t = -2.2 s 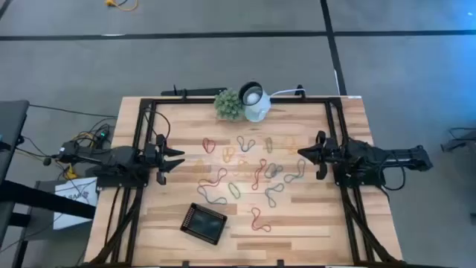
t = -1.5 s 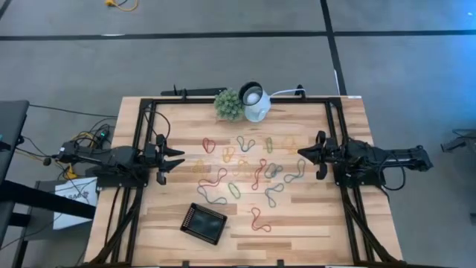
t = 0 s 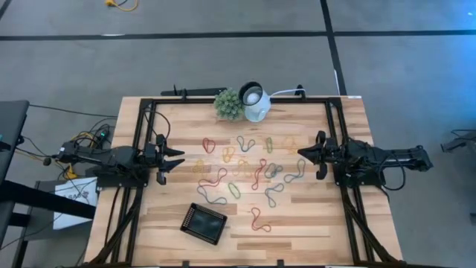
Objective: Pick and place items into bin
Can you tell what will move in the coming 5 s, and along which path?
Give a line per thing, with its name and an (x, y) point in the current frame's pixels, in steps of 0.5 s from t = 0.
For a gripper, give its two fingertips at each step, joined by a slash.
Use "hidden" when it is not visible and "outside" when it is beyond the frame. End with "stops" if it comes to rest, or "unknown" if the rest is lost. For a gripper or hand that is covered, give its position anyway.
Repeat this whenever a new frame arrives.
robot's left gripper: (185, 153)/(185, 159) (185, 153)/(185, 159) (185, 153)/(185, 158) (185, 154)/(185, 158) (185, 155)/(185, 159) (182, 142)/(182, 145) (181, 141)/(182, 144) (178, 137)/(178, 141) (177, 133)/(178, 137) (192, 135)/(195, 139) (195, 134)/(198, 138)
robot's right gripper: (297, 151)/(297, 151) (297, 151)/(297, 151) (297, 151)/(297, 151) (297, 149)/(297, 149) (298, 145)/(299, 144) (294, 154)/(296, 150) (293, 151)/(295, 148) (292, 143)/(294, 139) (294, 149)/(297, 146) stops

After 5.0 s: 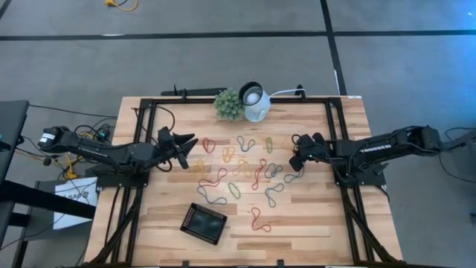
robot's right gripper: (293, 151)/(296, 148) (292, 152)/(295, 149) (293, 150)/(295, 147) (273, 127)/(275, 123) (276, 131)/(278, 128) (272, 124)/(275, 121) (254, 119)/(256, 116) (273, 150)/(275, 147) (285, 145)/(287, 142) (290, 151)/(292, 148) (290, 151)/(290, 150)

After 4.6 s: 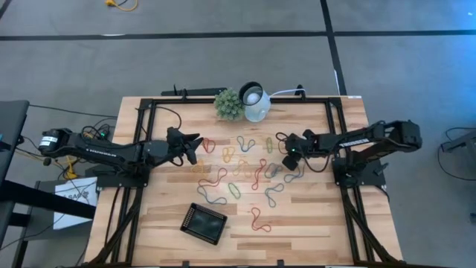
yellow rubber band: (290, 148) hidden (249, 167) (238, 182) (239, 188) (236, 179) (235, 168) (239, 162) stops
robot's left gripper: (201, 134)/(204, 138) (201, 134)/(204, 137) (198, 127)/(202, 130) (197, 125)/(200, 128) (197, 126)/(200, 128) (197, 126)/(200, 128) (207, 141)/(209, 145) (212, 154)/(212, 160) (243, 149)/(245, 156) (242, 153)/(244, 159) (240, 160)/(240, 160)
robot's right gripper: (290, 150)/(293, 147) (289, 150)/(289, 150) (255, 156)/(255, 156) (236, 190)/(236, 190) (240, 182)/(240, 182) (235, 175)/(235, 175) (235, 166)/(235, 166) (239, 151)/(239, 151) (240, 158)/(240, 158) stops

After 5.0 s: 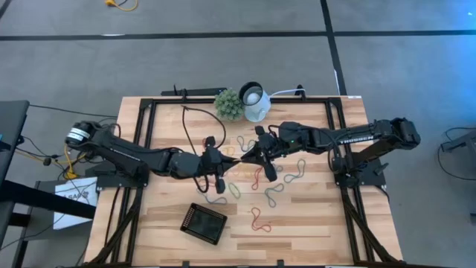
yellow rubber band: (238, 162) (221, 199) (215, 208) (209, 218) (205, 222) stops
robot's left gripper: (240, 160)/(240, 160) (223, 197)/(223, 197) (206, 212)/(206, 212) (213, 218)/(213, 219) (209, 217)/(210, 223) (207, 183)/(208, 188) (179, 149)/(180, 152) (193, 162)/(194, 164) (197, 161)/(199, 164) (203, 161)/(203, 161) (203, 177)/(203, 177)
robot's right gripper: (242, 161)/(241, 158) (256, 178)/(255, 173) (298, 163)/(296, 156) (291, 172)/(290, 166) (290, 172)/(288, 167) (287, 169)/(286, 164) stops

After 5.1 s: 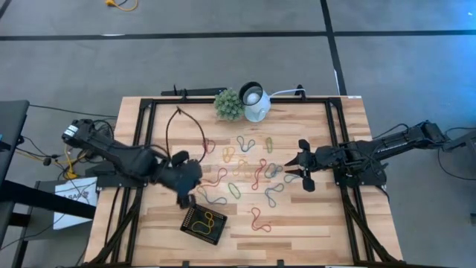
robot's left gripper: (202, 183)/(202, 183) (198, 208)/(198, 208) (195, 223)/(195, 223) (206, 216)/(206, 216) (209, 219)/(209, 219) (209, 220)/(209, 223) (196, 200)/(196, 207) (202, 173)/(204, 180) (200, 164)/(202, 172) stops
robot's right gripper: (285, 171)/(285, 166) (285, 171)/(285, 166) (285, 171)/(285, 166) (286, 172)/(285, 166) (281, 173)/(280, 168) (276, 174)/(276, 169) (267, 164)/(267, 158) (249, 170)/(249, 164) (251, 178)/(250, 173) (251, 182)/(249, 177) (250, 182)/(248, 177)

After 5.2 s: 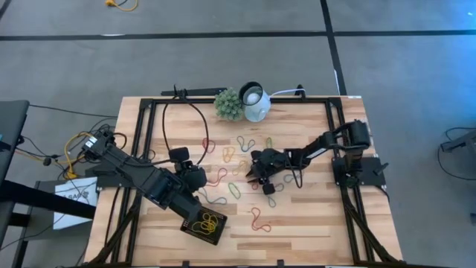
yellow rubber band: (242, 168) (242, 168) (244, 167) (248, 161) hidden hidden hidden hidden (219, 217) (216, 220) (212, 223)
robot's left gripper: (198, 167)/(200, 174) (198, 167)/(199, 174) (201, 162)/(204, 168) (228, 153)/(231, 160) (244, 157)/(246, 164) (249, 160)/(251, 166) (248, 158)/(249, 160) (239, 167)/(239, 167) (207, 204)/(207, 204) (198, 213)/(198, 213) (217, 197)/(217, 197)
robot's right gripper: (248, 184)/(246, 179) (249, 177)/(248, 175) (246, 169)/(246, 169) (252, 160)/(252, 160) (249, 163)/(249, 163) (249, 163)/(249, 163) (248, 163)/(248, 163) (250, 167)/(249, 163) (256, 173)/(255, 167) stops

